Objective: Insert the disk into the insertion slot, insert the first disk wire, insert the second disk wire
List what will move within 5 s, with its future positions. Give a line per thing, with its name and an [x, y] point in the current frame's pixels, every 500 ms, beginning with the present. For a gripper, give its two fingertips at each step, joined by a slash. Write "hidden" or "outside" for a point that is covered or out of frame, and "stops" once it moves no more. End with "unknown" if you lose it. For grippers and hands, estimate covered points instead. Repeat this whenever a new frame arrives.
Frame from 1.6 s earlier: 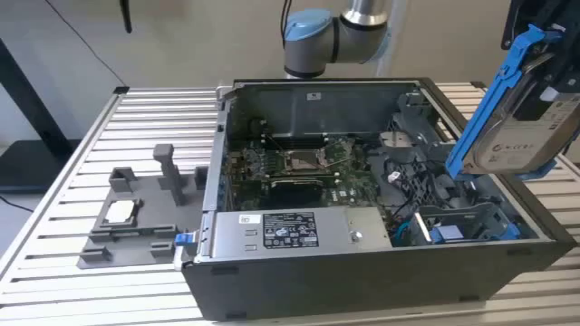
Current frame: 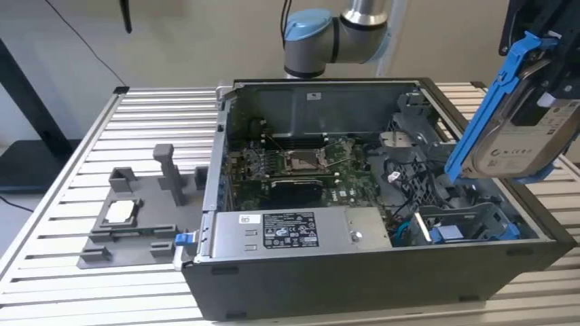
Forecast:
hard disk in blue caddy: [533, 117] [530, 122] [528, 126] [526, 131] [523, 136] [523, 138] [523, 138] [521, 139] [517, 141] stops
gripper: [506, 110]/[520, 123] [504, 115]/[519, 128] [503, 119]/[518, 132] [500, 125]/[515, 138] [497, 130]/[512, 143] [496, 132]/[511, 145] [496, 132]/[511, 145] [495, 132]/[509, 145] [492, 135]/[506, 148] stops

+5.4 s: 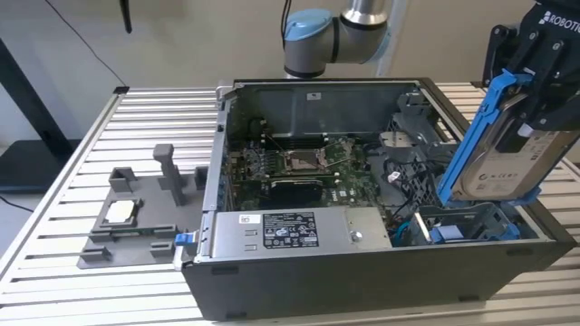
hard disk in blue caddy: [516, 144] [512, 148] [508, 152] [503, 157] [499, 162] [495, 166] [490, 171] [488, 174] [486, 176] [484, 179] [481, 181]
gripper: [490, 137]/[504, 150] [488, 140]/[501, 153] [483, 145]/[496, 158] [479, 151]/[491, 164] [475, 156]/[487, 169] [472, 160]/[483, 173] [470, 163]/[481, 176] [468, 165]/[479, 178] [466, 167]/[477, 180] [462, 169]/[473, 182] [459, 170]/[468, 184]

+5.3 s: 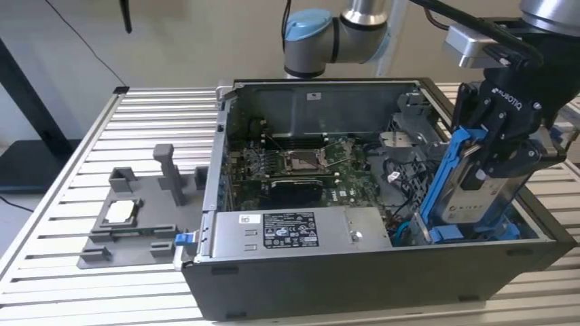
hard disk in blue caddy: [479, 183] [479, 183] [475, 191] [466, 210] [457, 229] [452, 241] stops

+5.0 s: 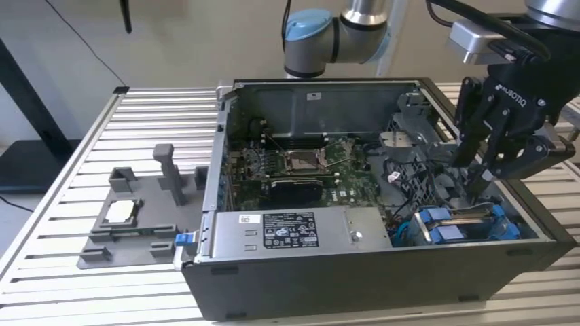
gripper: [457, 165]/[473, 187] [460, 164]/[476, 185] [468, 164]/[486, 185] [472, 163]/[490, 184] [470, 161]/[488, 182] [468, 161]/[486, 182] [467, 161]/[485, 181] [467, 162]/[484, 181] [470, 166]/[480, 177] [472, 169]/[477, 174] [472, 169]/[477, 174]

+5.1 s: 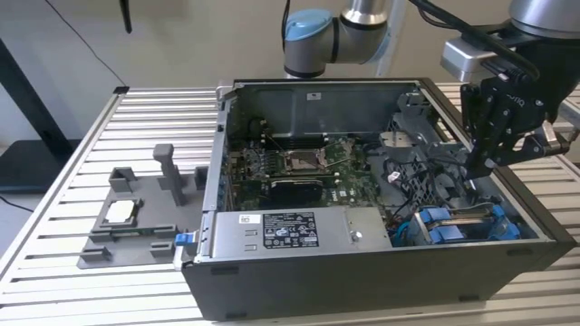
gripper: [472, 169]/[476, 174] [472, 168]/[476, 173] [472, 169]/[476, 174] [470, 169]/[475, 175] [470, 171]/[474, 176] [471, 173]/[476, 179] [474, 177]/[479, 182] [478, 180]/[482, 185] [478, 183]/[483, 188] [476, 186]/[480, 191] [472, 188]/[476, 194]

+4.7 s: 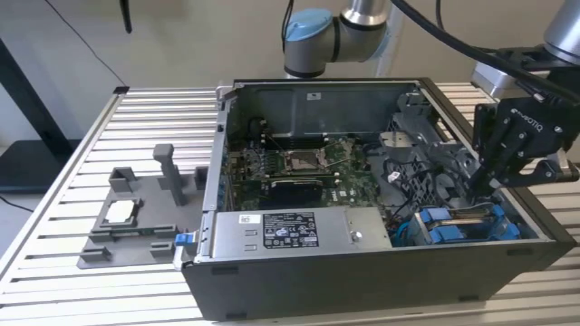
gripper: [474, 187]/[479, 193] [471, 189]/[475, 194] [472, 190]/[476, 195] [474, 191]/[477, 196] [474, 193]/[478, 198] [475, 194]/[479, 199] [479, 197]/[482, 202] [479, 199]/[483, 204] stops

